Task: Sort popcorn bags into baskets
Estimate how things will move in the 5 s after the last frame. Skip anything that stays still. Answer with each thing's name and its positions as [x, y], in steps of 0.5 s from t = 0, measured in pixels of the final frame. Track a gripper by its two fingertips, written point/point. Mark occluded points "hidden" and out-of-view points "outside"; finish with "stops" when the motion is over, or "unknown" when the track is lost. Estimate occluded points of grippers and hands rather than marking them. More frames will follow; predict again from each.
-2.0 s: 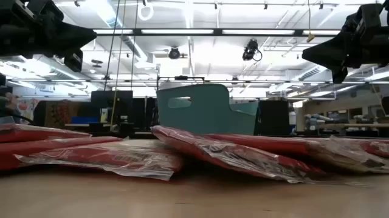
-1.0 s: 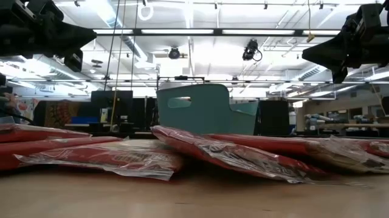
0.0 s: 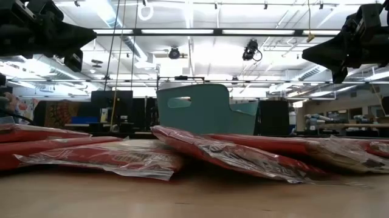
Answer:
red popcorn bag: [238, 156] [238, 156] [238, 156] [238, 156] [238, 156] [238, 156] [238, 156] [238, 156] [238, 156] [228, 118] [217, 80]
robot's left gripper: [96, 35]/[95, 34] [96, 33]/[95, 31] [88, 6]/[87, 4] [101, 18]/[99, 15] [118, 49]/[113, 41] [132, 60]/[121, 48] [146, 69]/[130, 61] [168, 101]/[147, 104] [181, 124]/[154, 143] [192, 128]/[169, 147] [187, 136]/[184, 139]
robot's right gripper: [302, 54]/[301, 57] [302, 52]/[301, 56] [310, 19]/[308, 23] [303, 22]/[301, 26] [286, 20]/[285, 24] [276, 25]/[275, 29] [261, 22]/[260, 27] [263, 20]/[263, 25] stops

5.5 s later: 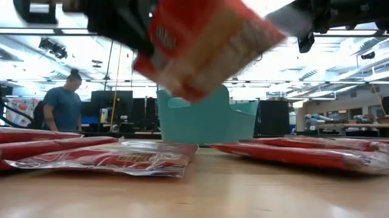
red popcorn bag: [207, 42] [213, 39] [212, 55] [206, 93] [201, 104] hidden hidden hidden hidden hidden hidden
robot's left gripper: [160, 46]/[158, 47] [196, 38]/[196, 37] [205, 39]/[206, 38] [195, 93]/[197, 93] [192, 94]/[198, 91] [216, 49]/[212, 43] [179, 51]/[164, 46] [198, 72]/[185, 72] [239, 103]/[229, 111] [271, 125]/[259, 143] [277, 135]/[266, 154]
robot's right gripper: [265, 19]/[265, 23] [265, 18]/[264, 23] [265, 19]/[264, 24] [265, 19]/[264, 23] [265, 19]/[264, 23] [265, 20]/[264, 24] [265, 20]/[264, 24] [266, 25]/[265, 30] [267, 30]/[267, 35] [272, 31]/[271, 35] [271, 31]/[271, 36]

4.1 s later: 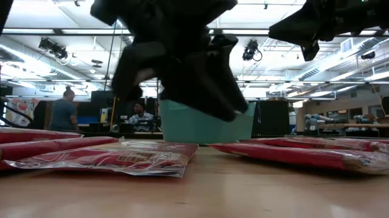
red popcorn bag: [306, 157] [306, 157] [306, 157] [306, 157] [306, 157] [307, 155] [286, 110] [239, 54] [209, 53] [200, 89] hidden
red popcorn bag: [114, 158] [115, 160] [118, 160] [123, 157] stops
robot's left gripper: [249, 106]/[238, 116] [274, 125]/[262, 143] [275, 136]/[265, 154] [285, 111]/[272, 126] [278, 142]/[265, 159] [271, 147]/[260, 160] [254, 126]/[253, 128] [214, 19]/[213, 18] [206, 41]/[207, 40] [201, 84]/[202, 83] [200, 95]/[205, 94]

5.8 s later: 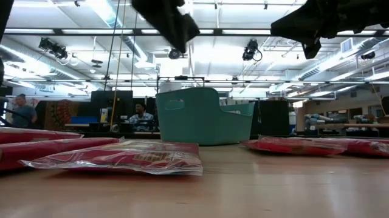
red popcorn bag: [29, 136] [29, 136] [29, 136] [29, 136] [29, 136] [26, 138] [32, 98] [126, 65] [164, 54] [195, 39] [211, 53]
robot's left gripper: [183, 51]/[172, 40] [122, 44]/[99, 32] [48, 54]/[9, 35] [5, 93]/outside outside outside [34, 58]/[34, 58] [118, 13]/[118, 13] [157, 12]/[157, 12] outside [206, 27]/[206, 27]
robot's right gripper: [271, 27]/[270, 32] [271, 27]/[270, 31] [265, 19]/[264, 23] [258, 18]/[258, 21] [255, 18]/[255, 21] [255, 19]/[255, 22] [256, 21]/[255, 24] [260, 21]/[259, 24] [266, 23]/[264, 27] [268, 23]/[266, 27] [271, 22]/[269, 27]

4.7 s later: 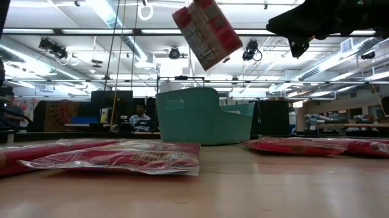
red popcorn bag: [207, 33] [213, 65] [211, 100] hidden hidden hidden hidden hidden hidden hidden hidden
robot's left gripper: [201, 2]/[201, 2] [209, 42]/[209, 42] [212, 76]/[212, 76] [198, 91]/[198, 91] [191, 78]/[189, 75] [147, 65]/[141, 56] [87, 66]/[80, 57] outside outside outside outside
robot's right gripper: [268, 23]/[266, 28] [272, 20]/[270, 25] [273, 21]/[271, 25] [274, 23]/[271, 27] [274, 22]/[271, 27] [273, 21]/[271, 26] [270, 18]/[268, 23] [260, 5]/[260, 7] outside/[257, 0] stops

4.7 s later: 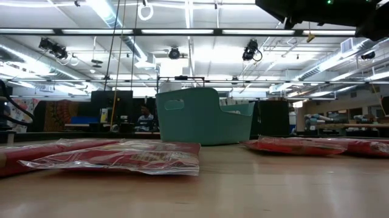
red popcorn bag: hidden hidden [1, 131] [49, 95] [129, 70] [203, 49] [226, 51] [219, 84] [202, 104] hidden hidden
robot's left gripper: outside outside outside outside [109, 33]/[109, 33] [184, 22]/[184, 22] [206, 29]/[206, 29] [208, 66]/[208, 66] [191, 92]/[191, 92] [184, 90]/[180, 93] [173, 73]/[169, 68]
robot's right gripper: outside/[256, 2] outside/[256, 1] [256, 0]/[255, 3] [254, 8]/[254, 11] [255, 26]/[254, 29] [267, 36]/[265, 40] [287, 22]/[283, 28] [290, 19]/[286, 25] [289, 21]/[285, 27] [289, 20]/[285, 26] [278, 23]/[275, 28]

